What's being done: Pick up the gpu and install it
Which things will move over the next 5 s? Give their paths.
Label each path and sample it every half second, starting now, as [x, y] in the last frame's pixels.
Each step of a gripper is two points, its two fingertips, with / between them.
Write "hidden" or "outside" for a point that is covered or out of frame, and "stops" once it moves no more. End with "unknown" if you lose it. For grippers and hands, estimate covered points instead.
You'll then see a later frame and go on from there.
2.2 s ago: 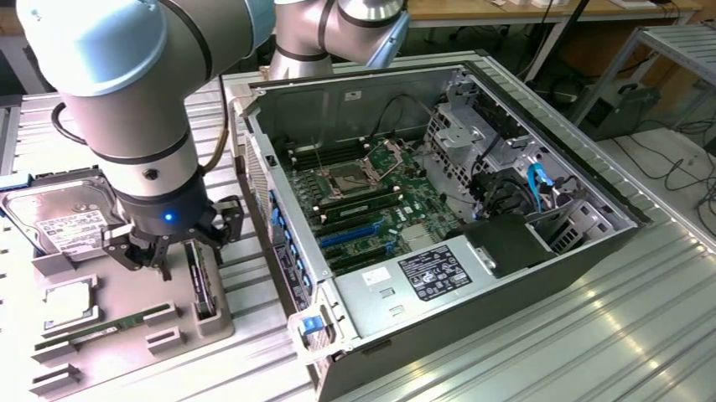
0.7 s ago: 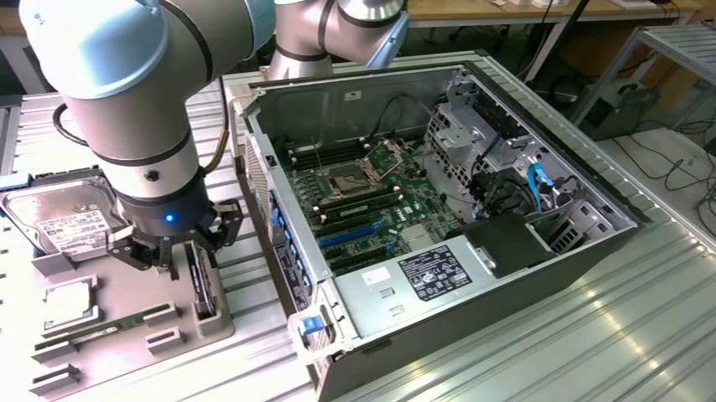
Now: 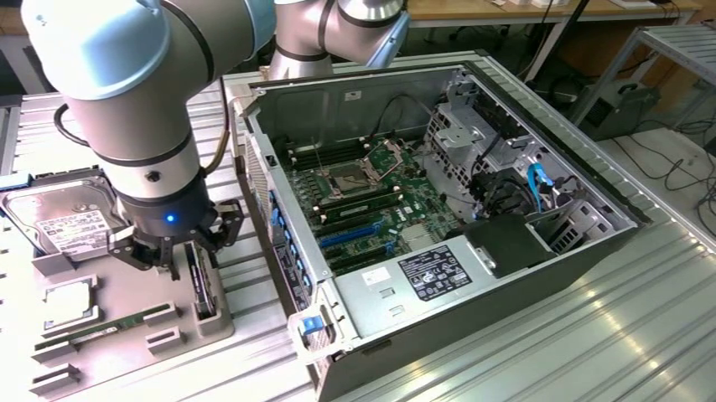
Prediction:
graphics card: [199, 276] [199, 276] [199, 276] [199, 276] [198, 274] [196, 273] [194, 269] [191, 262] [188, 256] stops
gripper: [212, 263]/[178, 274] [213, 263]/[178, 274] [211, 264]/[180, 273] [203, 267]/[189, 272] [203, 267]/[189, 272] [203, 267]/[189, 272] [201, 259]/[186, 264] [198, 251]/[182, 256] stops

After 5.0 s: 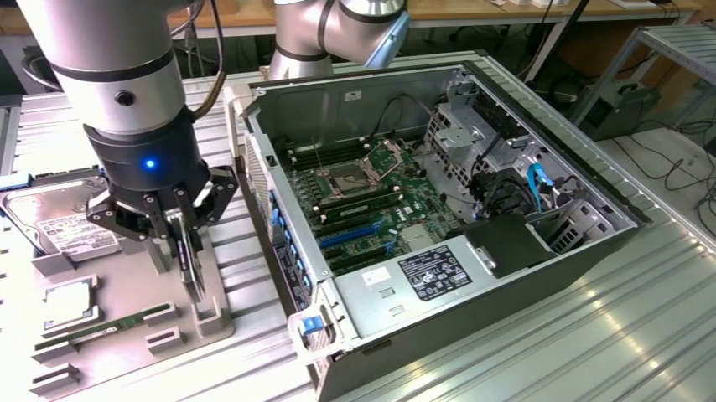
graphics card: [186, 252] [186, 251] [185, 249] [185, 248] [183, 245] [182, 243] [181, 240] [180, 238] [179, 234] [178, 230] [176, 224]
gripper: [196, 247]/[179, 251] [195, 245]/[178, 250] [195, 243]/[178, 248] [194, 241]/[177, 246] [193, 239]/[176, 244] [193, 237]/[175, 242] [192, 235]/[174, 240] [191, 231]/[173, 236] [190, 228]/[172, 233] [189, 225]/[170, 229] [188, 221]/[169, 226]

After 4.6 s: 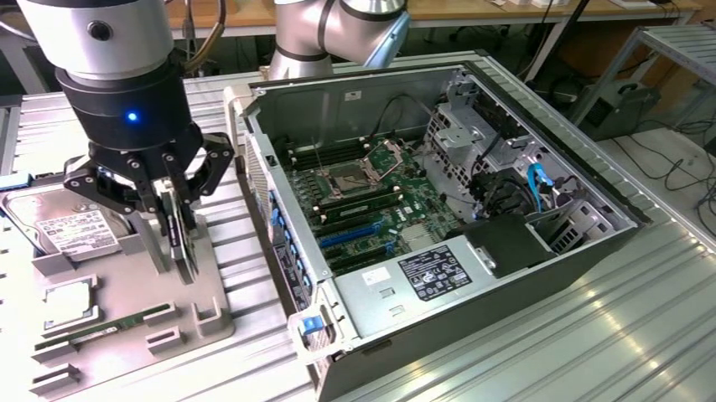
graphics card: [178, 229] [176, 223] [174, 220] [173, 219] [173, 219] [173, 216] [172, 212] [170, 205] [168, 199] [166, 192] [164, 186]
gripper: [188, 224]/[170, 229] [187, 220]/[168, 225] [185, 214]/[166, 219] [185, 214]/[166, 219] [185, 214]/[166, 219] [185, 212]/[165, 217] [183, 209]/[164, 213] [181, 202]/[161, 207] [180, 197]/[159, 202] [178, 191]/[157, 196] [176, 186]/[155, 191]

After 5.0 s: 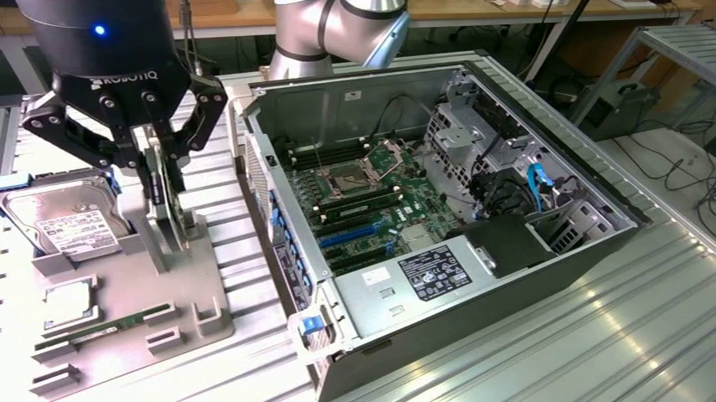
graphics card: [164, 186] [162, 182] [160, 176] [158, 171] [156, 165] [154, 160] [152, 154] [150, 150] [150, 150] [153, 149] [158, 148]
gripper: [176, 186]/[155, 191] [175, 182]/[153, 187] [173, 178]/[152, 183] [172, 172]/[149, 177] [169, 165]/[146, 170] [167, 157]/[143, 162] [165, 151]/[141, 155] [163, 147]/[139, 152] [163, 147]/[139, 152] [165, 147]/[141, 151] [170, 146]/[147, 150]

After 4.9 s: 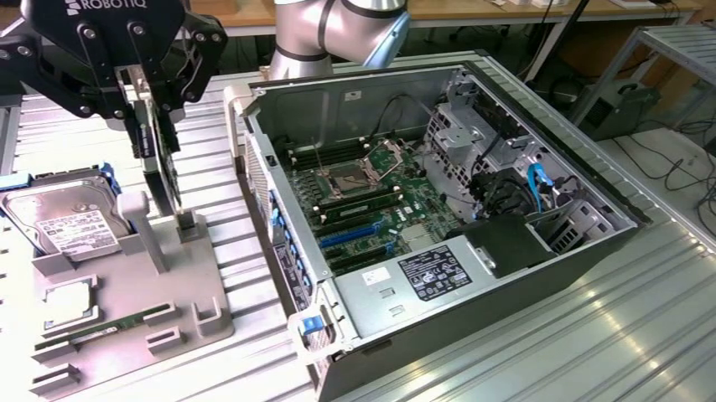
graphics card: [157, 148] [165, 147] [174, 145] [183, 144] [192, 142] [201, 141] [210, 139] [220, 138] [232, 137] [241, 135] [249, 134]
gripper: [169, 146]/[145, 151] [176, 145]/[152, 149] [188, 143]/[165, 147] [196, 142]/[173, 146] [203, 140]/[181, 145] [211, 139]/[189, 143] [219, 138]/[198, 142] [228, 136]/[207, 140] [239, 135]/[218, 138] [247, 133]/[226, 137] [255, 132]/[235, 136]

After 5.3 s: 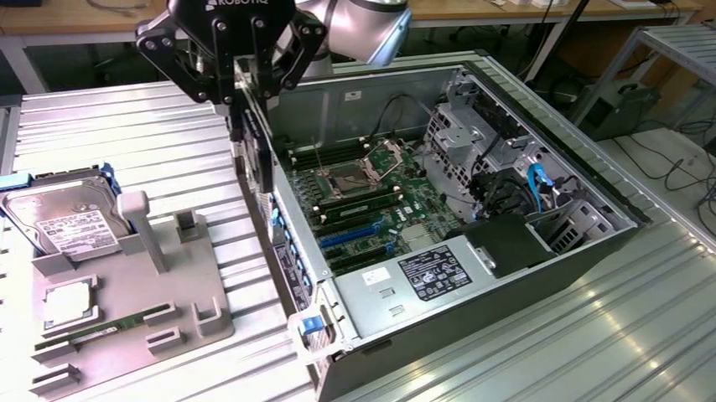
graphics card: [254, 133] [264, 131] [274, 130] [283, 128] [293, 127] [303, 126] [313, 125] [323, 123] [332, 121] [336, 119] [338, 118]
gripper: [260, 131]/[240, 135] [269, 130]/[249, 133] [277, 128]/[258, 132] [287, 126]/[269, 130] [297, 125]/[278, 128] [306, 123]/[288, 127] [317, 122]/[299, 125] [325, 120]/[307, 123] [333, 119]/[316, 122] [337, 116]/[321, 119] [341, 115]/[324, 118]

